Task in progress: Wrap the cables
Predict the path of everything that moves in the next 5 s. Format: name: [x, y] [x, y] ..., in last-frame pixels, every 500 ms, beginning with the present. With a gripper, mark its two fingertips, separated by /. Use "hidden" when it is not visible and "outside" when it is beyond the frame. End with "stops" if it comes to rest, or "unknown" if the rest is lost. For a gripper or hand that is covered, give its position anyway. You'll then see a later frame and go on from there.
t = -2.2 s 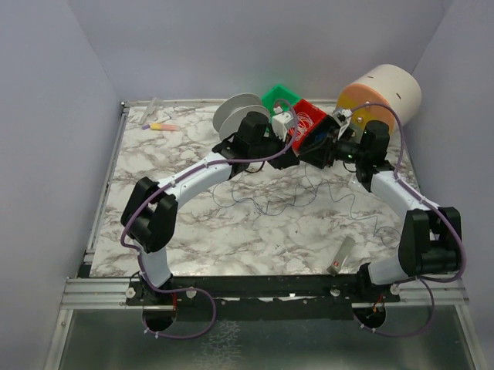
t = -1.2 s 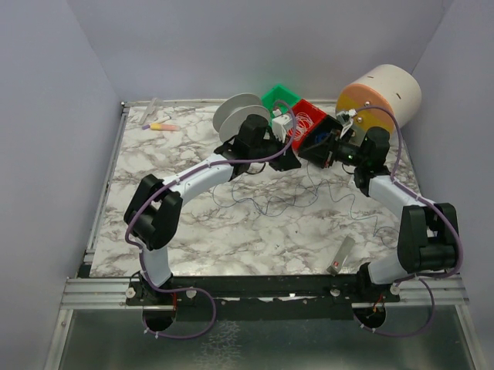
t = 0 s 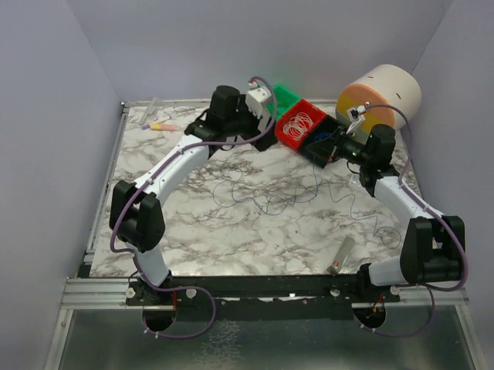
grey cable spool: [241, 116] [242, 123] [239, 123] [255, 145] [272, 168] hidden hidden hidden hidden hidden hidden
robot's left gripper: [261, 124]/[278, 141] [236, 94]/[256, 109] [234, 109]/[243, 118] [241, 122]/[241, 122] [273, 172]/[273, 172] [270, 170]/[270, 170] [276, 174]/[276, 174] [276, 173]/[276, 173] [277, 174]/[277, 174] [277, 175]/[277, 175] [274, 177]/[274, 177]
robot's right gripper: [308, 146]/[308, 146] [311, 147]/[311, 147] [312, 146]/[312, 146] [311, 142]/[311, 142] [301, 140]/[301, 140] [298, 151]/[298, 151] [296, 155]/[296, 155] [296, 160]/[296, 160] [290, 165]/[290, 165] [286, 169]/[286, 169] [286, 164]/[286, 164]

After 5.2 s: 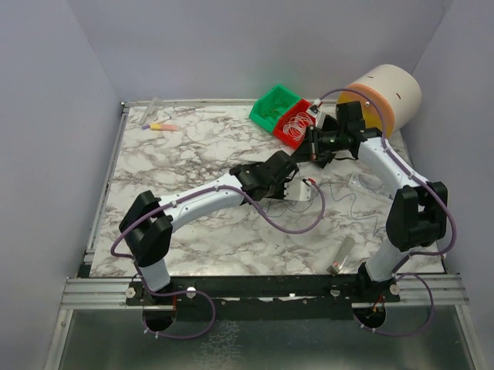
robot's left gripper: [268, 183]/[268, 183] [262, 176]/[262, 176] [268, 178]/[268, 178] [271, 178]/[271, 178] [270, 180]/[270, 180] [270, 181]/[270, 181] [270, 181]/[270, 181] [270, 180]/[270, 180] [261, 170]/[261, 170] [265, 161]/[265, 161] [262, 159]/[262, 159]
robot's right gripper: [287, 161]/[287, 161] [291, 163]/[291, 163] [289, 168]/[289, 168] [285, 173]/[285, 173] [283, 176]/[283, 176] [282, 177]/[282, 177] [280, 177]/[280, 177] [279, 175]/[283, 175] [328, 172]/[334, 170] [325, 204]/[330, 203] [324, 213]/[331, 212]

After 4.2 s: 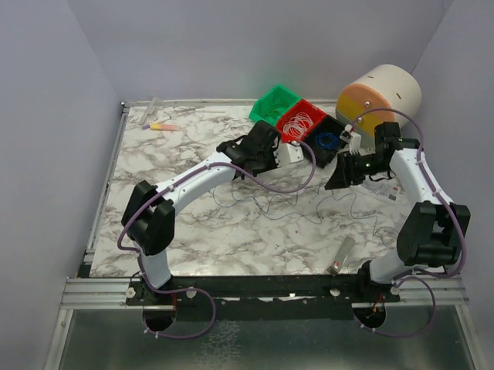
robot's right gripper: [326, 187]/[332, 186] [324, 209]/[330, 207] [325, 208]/[335, 207] [330, 193]/[342, 193] [322, 193]/[332, 190] [315, 205]/[326, 201] [320, 203]/[334, 198] [319, 195]/[333, 192] [322, 193]/[332, 192] [324, 196]/[326, 196] [324, 180]/[324, 180]

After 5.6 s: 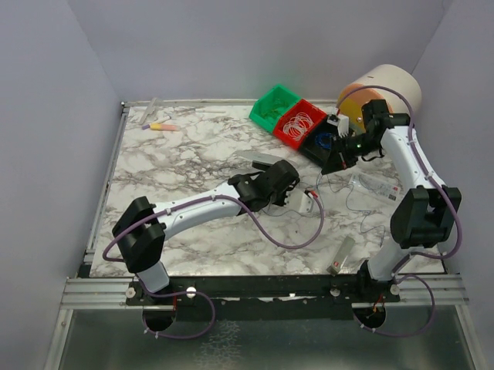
grey cable spool: [259, 166] [266, 162] [270, 168] [273, 171] [271, 174] [269, 176] [269, 175] [271, 173] hidden hidden [272, 144]
robot's left gripper: [271, 182]/[271, 182] [277, 179]/[277, 179] [280, 187]/[280, 187] [281, 192]/[281, 192] [279, 192]/[279, 192] [278, 195]/[278, 195] [279, 196]/[279, 196] [281, 184]/[281, 184] [268, 169]/[268, 169] [275, 143]/[275, 143] [274, 132]/[279, 138]
robot's right gripper: [323, 173]/[323, 173] [309, 187]/[309, 187] [308, 192]/[308, 192] [305, 198]/[305, 198] [303, 200]/[303, 200] [301, 202]/[301, 202] [299, 205]/[299, 205] [304, 186]/[304, 186] [313, 178]/[313, 178] [314, 174]/[314, 174] [317, 172]/[317, 172]

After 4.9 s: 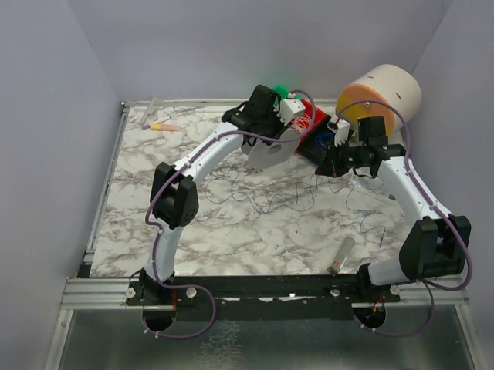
robot's left gripper: [276, 134]/[278, 138] [276, 109]/[292, 130] [316, 157]/[317, 187] [313, 159]/[315, 187] [316, 167]/[317, 189] [315, 176]/[316, 181] [315, 179]/[315, 179] [313, 178]/[313, 178] [313, 177]/[313, 177] [313, 177]/[313, 177] [293, 147]/[299, 175]
robot's right gripper: [316, 172]/[316, 172] [319, 170]/[319, 170] [317, 171]/[317, 171] [318, 172]/[318, 172] [322, 171]/[322, 171] [321, 173]/[321, 173] [323, 174]/[323, 174] [325, 171]/[326, 170] stops

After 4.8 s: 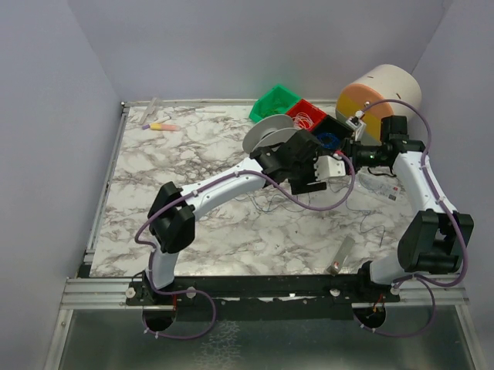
robot's left gripper: [305, 165]/[308, 187] [273, 125]/[284, 151] [302, 154]/[307, 176] [306, 165]/[308, 178] [303, 165]/[305, 183] [308, 164]/[310, 177] [309, 167]/[310, 174] [310, 170]/[310, 170] [302, 158]/[307, 181] [299, 147]/[303, 174] [306, 169]/[307, 190]
robot's right gripper: [322, 171]/[322, 171] [324, 162]/[324, 162] [317, 172]/[317, 172] [316, 175]/[316, 175] [316, 175]/[316, 175] [316, 175]/[316, 175] [315, 175]/[315, 175] [314, 174]/[314, 174] [315, 172]/[315, 172] [316, 175]/[316, 175] [315, 180]/[315, 180]

